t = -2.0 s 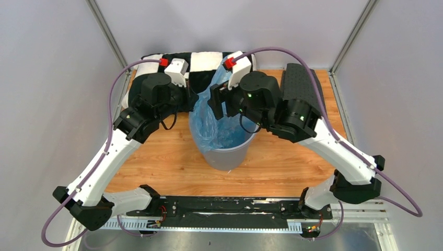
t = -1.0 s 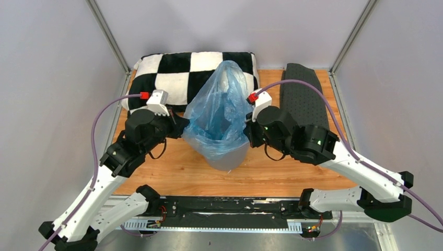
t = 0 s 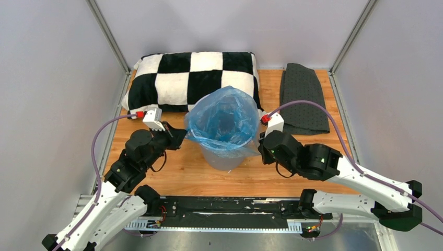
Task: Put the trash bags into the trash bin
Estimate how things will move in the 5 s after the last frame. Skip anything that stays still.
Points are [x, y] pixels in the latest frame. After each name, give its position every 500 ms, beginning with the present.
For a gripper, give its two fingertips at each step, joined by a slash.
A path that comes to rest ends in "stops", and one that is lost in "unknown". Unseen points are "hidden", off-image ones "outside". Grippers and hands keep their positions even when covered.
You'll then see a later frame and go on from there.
robot's left gripper: [186, 130]/[186, 130] [183, 130]/[183, 130] [183, 128]/[183, 128] [181, 127]/[181, 127] [180, 136]/[180, 136] [182, 127]/[182, 127] [183, 120]/[183, 120] [184, 115]/[184, 115] [184, 110]/[184, 110] [185, 104]/[185, 104] [187, 100]/[187, 100]
robot's right gripper: [259, 148]/[259, 148] [254, 147]/[254, 147] [258, 149]/[258, 149] [261, 146]/[261, 146] [254, 149]/[254, 149] [262, 145]/[262, 145] [259, 144]/[275, 136] [247, 128]/[256, 119] [244, 108]/[244, 108] [242, 91]/[247, 87] [231, 97]/[240, 87]

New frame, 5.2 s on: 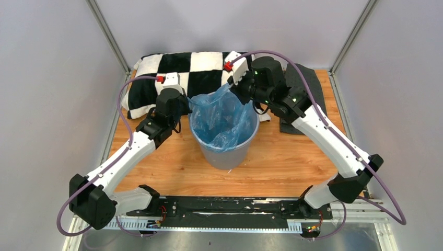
robot's left gripper: [187, 99]/[187, 99] [189, 95]/[189, 95] [191, 95]/[191, 95] [188, 99]/[188, 99] [188, 105]/[188, 105] [188, 112]/[188, 112] [188, 113]/[188, 113] [188, 113]/[188, 113] [190, 113]/[190, 113] stops
robot's right gripper: [230, 89]/[230, 89] [232, 74]/[232, 74] [245, 79]/[245, 79] [249, 82]/[249, 82] [256, 82]/[256, 82] [250, 88]/[261, 84] [239, 99]/[250, 98] [241, 95]/[241, 95] [260, 103]/[260, 103] [265, 118]/[265, 118] [265, 130]/[265, 130]

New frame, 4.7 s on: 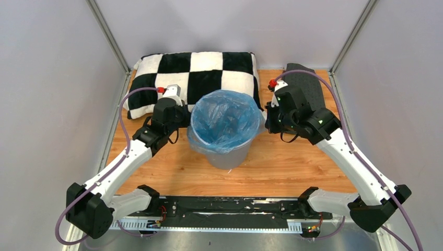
robot's left gripper: [191, 114]/[191, 114] [191, 114]/[191, 114] [191, 111]/[191, 111] [192, 109]/[192, 109] [190, 108]/[190, 108] [193, 102]/[193, 102] [195, 100]/[195, 100] [194, 102]/[194, 102] [189, 106]/[189, 106] [191, 105]/[191, 105] [198, 97]/[198, 97]
robot's right gripper: [266, 125]/[266, 125] [264, 127]/[264, 127] [263, 126]/[263, 126] [261, 130]/[261, 130] [255, 135]/[255, 135] [258, 138]/[258, 138] [255, 138]/[255, 138] [257, 137]/[257, 137] [262, 137]/[262, 137] [261, 137]/[275, 134] [255, 127]/[270, 120]

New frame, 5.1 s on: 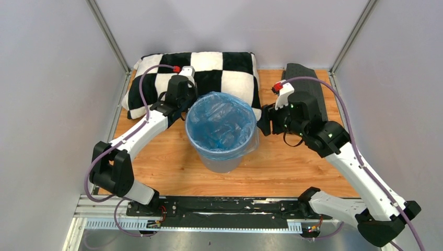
robot's left gripper: [199, 98]/[199, 98] [202, 96]/[202, 96] [202, 95]/[202, 95] [202, 95]/[202, 95] [203, 96]/[203, 96] [202, 100]/[202, 100] [199, 107]/[199, 107] [193, 122]/[193, 122] [193, 129]/[193, 129] stops
robot's right gripper: [257, 123]/[269, 118] [251, 111]/[256, 109] [250, 111]/[253, 110] [253, 112]/[253, 112] [255, 107]/[255, 107] [254, 115]/[254, 115] [252, 118]/[252, 118] [252, 120]/[252, 120] [254, 120]/[254, 120] [256, 120]/[256, 120] [261, 129]/[270, 130]

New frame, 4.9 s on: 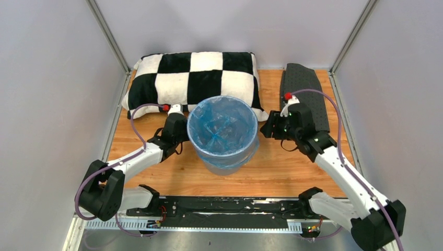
robot's left gripper: [191, 130]/[191, 130] [191, 130]/[191, 130] [191, 130]/[191, 130] [191, 130]/[191, 130] [190, 133]/[190, 133] [187, 136]/[187, 136] [186, 138]/[188, 138] [184, 137]/[190, 136] [178, 138]/[185, 136] [180, 138]/[184, 137] [182, 139]/[185, 138]
robot's right gripper: [261, 129]/[270, 129] [257, 143]/[264, 145] [252, 143]/[255, 145] [254, 150]/[254, 150] [259, 154]/[259, 154] [266, 150]/[266, 150] [265, 142]/[276, 143] [267, 116]/[283, 115] [227, 121]/[241, 112] [221, 136]/[229, 130] [224, 146]/[227, 144]

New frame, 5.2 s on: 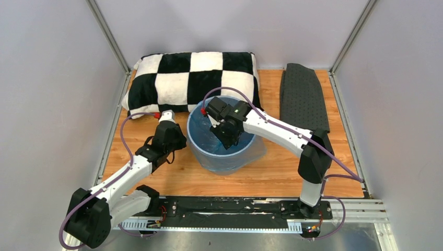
robot's left gripper: [182, 139]/[185, 138] [183, 139]/[186, 138] [187, 138]/[189, 137] [190, 139]/[191, 139] [188, 139]/[190, 139] [175, 140]/[178, 139] [174, 106]/[181, 104] [191, 126]/[193, 125] [193, 127]/[195, 126] [190, 128]/[192, 127] [173, 128]/[179, 127]
robot's right gripper: [226, 148]/[228, 147] [226, 153]/[230, 150] [226, 156]/[231, 151] [227, 158]/[234, 152] [228, 160]/[235, 154] [228, 161]/[236, 154] [230, 161]/[237, 155] [230, 162]/[237, 155] [229, 163]/[238, 154] stops

